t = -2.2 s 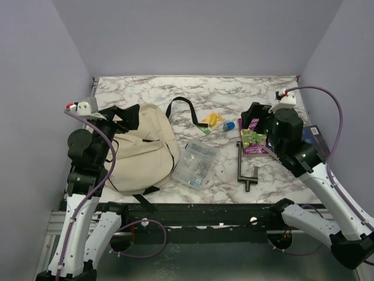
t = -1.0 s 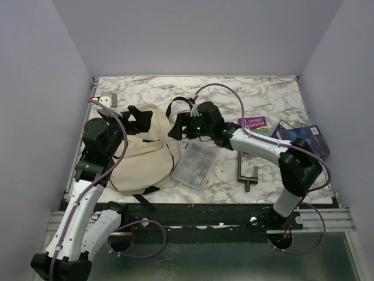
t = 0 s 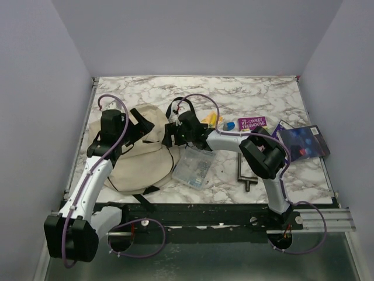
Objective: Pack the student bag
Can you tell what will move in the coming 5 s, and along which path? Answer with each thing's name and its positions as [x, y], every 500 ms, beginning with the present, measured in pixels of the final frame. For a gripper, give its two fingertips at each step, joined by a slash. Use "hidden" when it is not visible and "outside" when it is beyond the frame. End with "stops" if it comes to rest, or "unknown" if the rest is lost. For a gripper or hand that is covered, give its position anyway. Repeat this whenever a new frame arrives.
robot's left gripper: [139, 134]/[153, 124] [138, 140]/[150, 129] [139, 134]/[147, 129] [141, 140]/[149, 135] [143, 143]/[149, 139] [147, 143]/[150, 141] [142, 139]/[142, 139] [116, 147]/[116, 147] [109, 146]/[109, 146] [116, 142]/[116, 142] [118, 142]/[118, 142]
robot's right gripper: [163, 143]/[175, 139] [165, 141]/[175, 139] [169, 140]/[169, 140] [170, 140]/[170, 140] [169, 141]/[169, 141] [169, 140]/[169, 140] [171, 139]/[171, 139] [172, 137]/[172, 137] [166, 129]/[171, 128] [159, 148]/[166, 132] [136, 149]/[136, 135]

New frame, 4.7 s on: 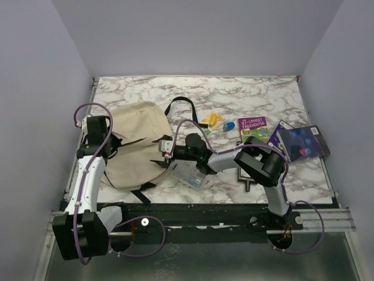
beige backpack: [137, 145] [137, 145] [137, 146] [137, 148] [137, 148] [137, 146] [137, 146] [137, 146] [137, 144] [147, 132] [149, 132]
robot's left gripper: [117, 142]/[117, 142] [118, 142]/[118, 142] [118, 142]/[118, 142] [106, 153]/[106, 153] [98, 162]/[103, 149] [115, 134]/[133, 123] [129, 136]/[149, 131] [133, 137]/[152, 133] [139, 137]/[159, 133] [136, 131]/[155, 127] [138, 115]/[155, 114]
robot's right gripper: [150, 159]/[152, 142] [136, 153]/[135, 140] [136, 149]/[136, 143] [142, 146]/[142, 146] [146, 145]/[146, 145] [142, 147]/[144, 135] [149, 142]/[161, 136] [165, 146]/[179, 144] [173, 143]/[174, 143] [175, 117]/[175, 117] [175, 120]/[185, 118]

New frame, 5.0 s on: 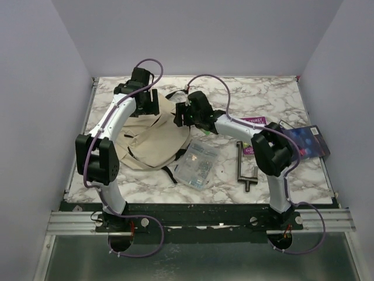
robot's left gripper: [138, 115]/[155, 114] [140, 122]/[155, 123] [142, 121]/[158, 121] [135, 113]/[155, 111] [137, 115]/[155, 113] [139, 120]/[157, 121] [138, 120]/[155, 124] [141, 123]/[151, 126] [146, 122]/[146, 122] [149, 120]/[149, 120] [150, 120]/[150, 120]
robot's right gripper: [175, 121]/[186, 118] [169, 128]/[176, 129] [162, 122]/[170, 128] [157, 118]/[164, 125] [161, 124]/[161, 125] [162, 127]/[162, 127] [162, 128]/[162, 128] [162, 128]/[162, 128] [163, 129]/[163, 129] [164, 122]/[170, 124] [214, 109]/[226, 118]

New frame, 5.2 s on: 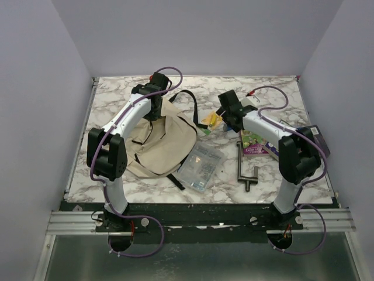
small blue and clear sharpener: [228, 126] [228, 127] [227, 128] [214, 128] [181, 125] [159, 123] [156, 127] [156, 135] stops
robot's right gripper: [223, 114]/[234, 125] [227, 119]/[236, 128] [230, 124]/[232, 126] [214, 124]/[214, 125] [176, 125]/[177, 125] [161, 126]/[162, 127] [151, 125]/[155, 127] [157, 125]/[164, 127] [179, 115]/[191, 118] [211, 118]/[221, 122] [210, 119]/[218, 121]

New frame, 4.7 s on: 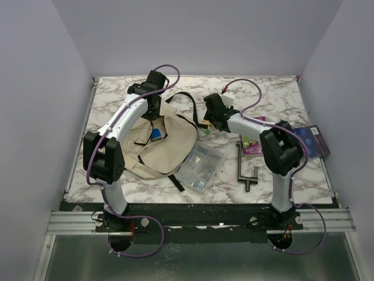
yellow and green packet: [211, 122] [211, 123] [203, 125] [190, 127] [178, 128] [165, 130] [161, 131] [158, 129] [159, 130] [157, 132] [166, 143]
robot's right gripper: [210, 116]/[220, 119] [212, 119]/[218, 121] [221, 117]/[224, 118] [208, 110]/[212, 110] [177, 125]/[180, 123] [168, 125]/[172, 123] [163, 123]/[166, 122] [156, 122]/[163, 121] [161, 121]/[161, 121] [153, 121]/[160, 121] [159, 130]/[174, 128]

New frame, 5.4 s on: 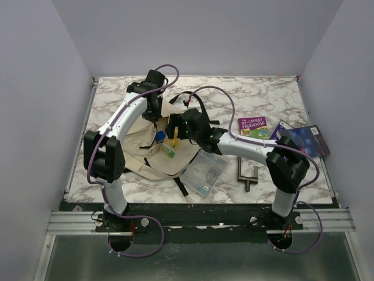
yellow and green packet: [170, 146] [170, 146] [167, 143] [165, 134] [161, 137] [160, 138] [159, 136] [159, 135] [160, 134] [159, 134] [162, 129]
robot's right gripper: [166, 130]/[181, 129] [169, 137]/[181, 138] [171, 137]/[175, 136] [172, 125]/[173, 125] [165, 131]/[167, 131] [161, 134]/[163, 134] [161, 124]/[163, 124] [154, 131]/[165, 129] [159, 133]/[167, 133] [158, 136]/[162, 136] [157, 134]/[160, 134]

